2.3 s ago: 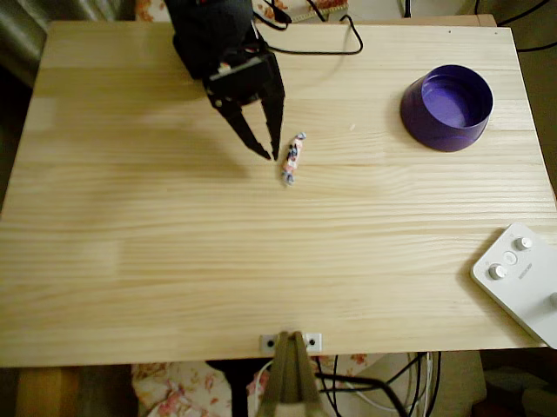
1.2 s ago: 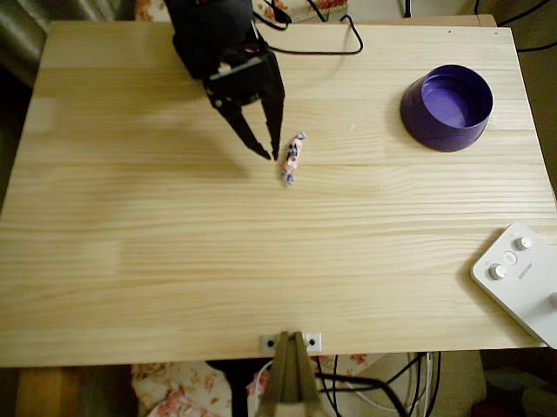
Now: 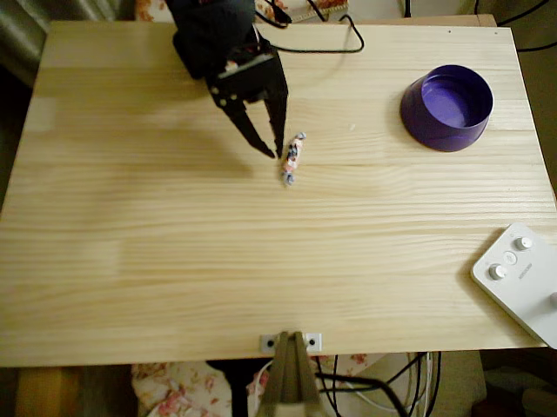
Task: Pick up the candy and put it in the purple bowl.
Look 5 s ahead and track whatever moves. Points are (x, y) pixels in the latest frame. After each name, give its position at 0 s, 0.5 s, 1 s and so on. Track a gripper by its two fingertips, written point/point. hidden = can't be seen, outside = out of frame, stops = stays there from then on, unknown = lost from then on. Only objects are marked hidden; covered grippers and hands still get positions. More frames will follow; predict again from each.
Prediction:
wrapped candy: (294, 159) (294, 159) (294, 159) (294, 159) (294, 159) (294, 159) (294, 159) (294, 159) (294, 156) (295, 148) (377, 103)
gripper: (278, 158)/(277, 158) (277, 161)/(276, 161) (282, 147)/(282, 148) (315, 131)/(314, 131) (321, 99)/(319, 100) (286, 134)/(261, 129) (285, 156)/(260, 151) (301, 162)/(277, 157) (306, 165)/(298, 163) (303, 149)/(296, 148) (379, 112)/(371, 114)

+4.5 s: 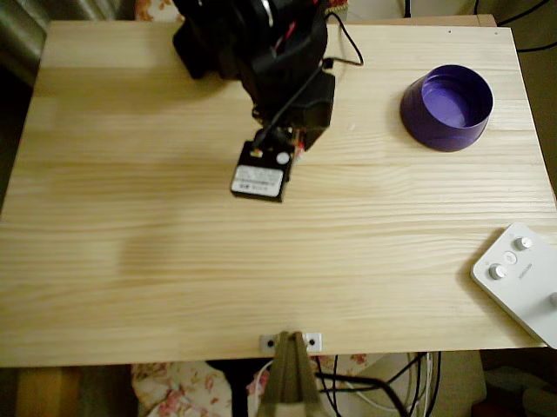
wrapped candy: (295, 148) (377, 103) (436, 73) (463, 65) (481, 66) (459, 101) (451, 116) stops
gripper: (303, 149)/(296, 148) (379, 112)/(371, 114) (455, 93)/(448, 98) (488, 65)/(483, 72) (494, 74)/(489, 81) (493, 70)/(476, 93) (488, 71)/(487, 72) (411, 119)/(410, 120) (297, 176)/(296, 176) (229, 177)/(228, 177) (224, 175)/(223, 175)

